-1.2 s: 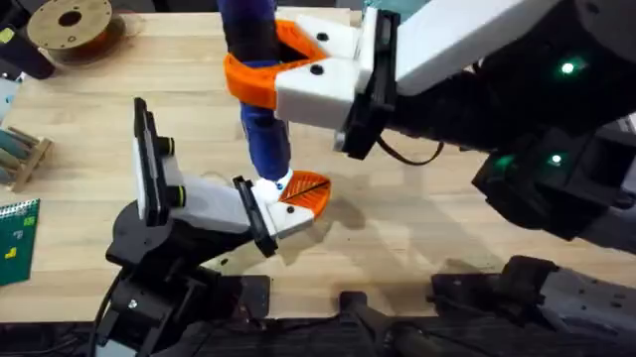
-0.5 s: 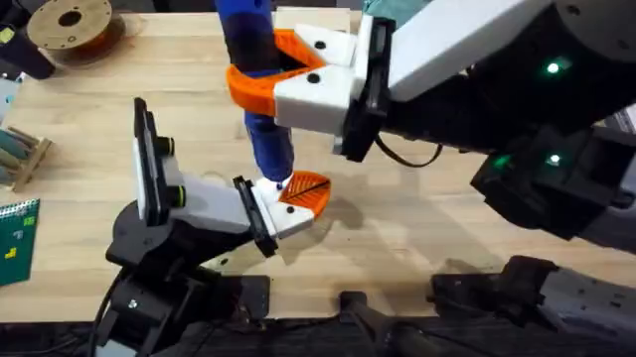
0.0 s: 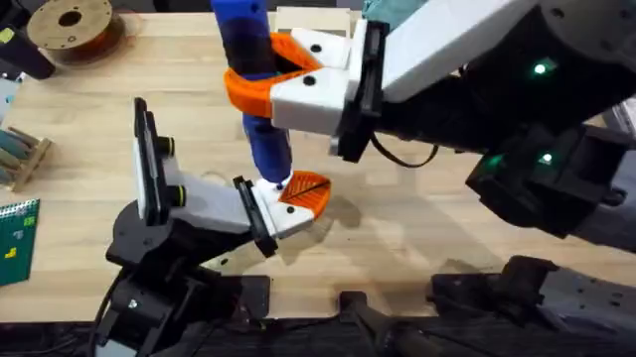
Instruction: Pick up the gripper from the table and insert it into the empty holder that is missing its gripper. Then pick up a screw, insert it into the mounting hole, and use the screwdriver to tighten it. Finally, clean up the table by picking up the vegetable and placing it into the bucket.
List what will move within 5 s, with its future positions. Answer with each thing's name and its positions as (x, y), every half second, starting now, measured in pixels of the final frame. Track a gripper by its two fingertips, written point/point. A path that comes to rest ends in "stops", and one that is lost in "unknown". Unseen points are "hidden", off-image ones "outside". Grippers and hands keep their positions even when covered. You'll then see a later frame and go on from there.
blue electric screwdriver: (255, 85) (255, 65) (278, 49) (372, 46) hidden hidden hidden hidden (429, 95) stops
left gripper: (329, 179)/(331, 183) (329, 179)/(331, 183) (329, 179)/(331, 183) (329, 179)/(331, 183) (329, 179)/(331, 183) (326, 175)/(334, 189) (310, 155)/(343, 205) (282, 145)/(327, 185) (254, 136)/(310, 166) (253, 144)/(298, 166) (260, 160)/(288, 169)
right gripper: (225, 73)/(244, 39) (221, 38)/(249, 17) (244, 17)/(275, 3) (361, 58)/(374, 26) (417, 101)/(424, 68) (409, 118)/(421, 75) (410, 125)/(438, 67) (410, 118)/(441, 62) (410, 111)/(444, 58) stops

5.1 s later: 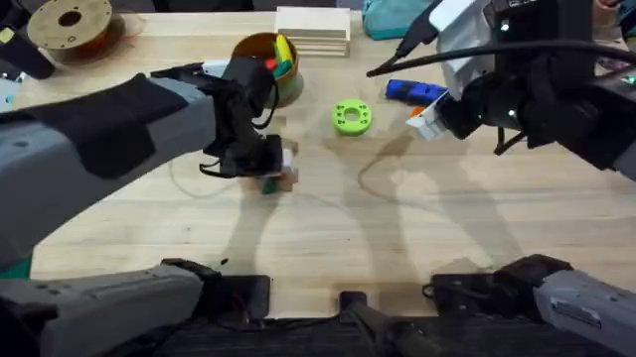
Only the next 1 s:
left gripper: (261, 164)/(286, 170) (256, 84)/(280, 88) (253, 36)/(276, 39)

